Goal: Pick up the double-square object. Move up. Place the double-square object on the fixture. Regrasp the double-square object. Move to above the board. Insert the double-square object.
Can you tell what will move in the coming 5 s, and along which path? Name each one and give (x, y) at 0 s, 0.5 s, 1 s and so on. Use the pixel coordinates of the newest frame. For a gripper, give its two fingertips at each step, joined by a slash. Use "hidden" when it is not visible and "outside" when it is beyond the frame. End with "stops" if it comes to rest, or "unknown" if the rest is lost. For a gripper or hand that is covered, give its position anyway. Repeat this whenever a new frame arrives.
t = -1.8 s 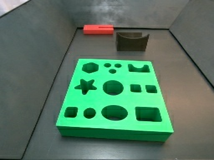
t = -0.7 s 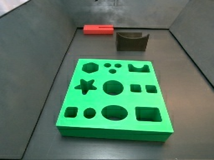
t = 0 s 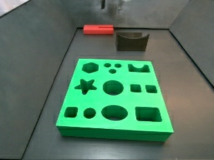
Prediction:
red double-square object: (98, 29) (98, 29) (98, 29) (98, 29) (98, 30) (98, 30) (97, 32) (96, 32) (95, 33) (95, 28) (95, 21)
gripper: (117, 15)/(104, 9) (116, 24)/(106, 17) (113, 30)/(106, 23) (111, 33)/(105, 26) (108, 34)/(107, 26) (107, 35)/(107, 27) (107, 39)/(108, 31) (107, 36)/(107, 33) (105, 37)/(105, 34) (106, 32)/(106, 28) (106, 24)/(107, 21)

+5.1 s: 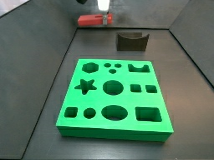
red double-square object: (95, 20) (94, 9) (94, 2) hidden hidden hidden (131, 0) (137, 0) (135, 0) (135, 10) (135, 24)
gripper: (106, 22)/(107, 19) (106, 11)/(107, 9) outside outside outside outside outside (139, 1)/(129, 2) (139, 2)/(129, 2) (137, 16)/(127, 16) (135, 34)/(127, 33)

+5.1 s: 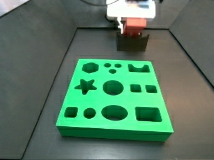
red double-square object: (134, 27) (134, 31) (134, 34) stops
gripper: (135, 36)/(127, 36) (136, 40)/(127, 40) (143, 34)/(124, 33) (146, 19)/(125, 19) (153, 7)/(129, 5) outside outside outside outside outside outside

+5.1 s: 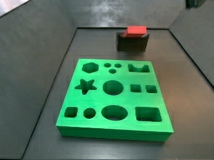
red double-square object: (134, 34) (134, 34) (134, 34) (134, 31) (147, 15) (155, 1) hidden (136, 0) (118, 0) (107, 0) (118, 6)
gripper: outside (149, 11)/(126, 10) (147, 27)/(125, 28) (142, 31)/(133, 31) (155, 12)/(144, 14) outside outside outside outside outside outside

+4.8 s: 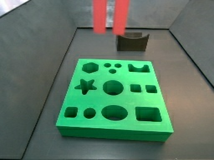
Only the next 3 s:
red double-square object: (112, 1) (127, 13) (141, 32) (151, 44) (161, 56) (154, 60) (144, 76)
green shape board: (115, 97) (115, 97) (115, 97) (115, 97) (115, 97) (115, 97) (109, 100)
gripper: outside outside (156, 14)/(134, 13) (167, 32)/(147, 31) (173, 44)/(153, 44) (165, 50)/(145, 49) (153, 68)/(135, 68)

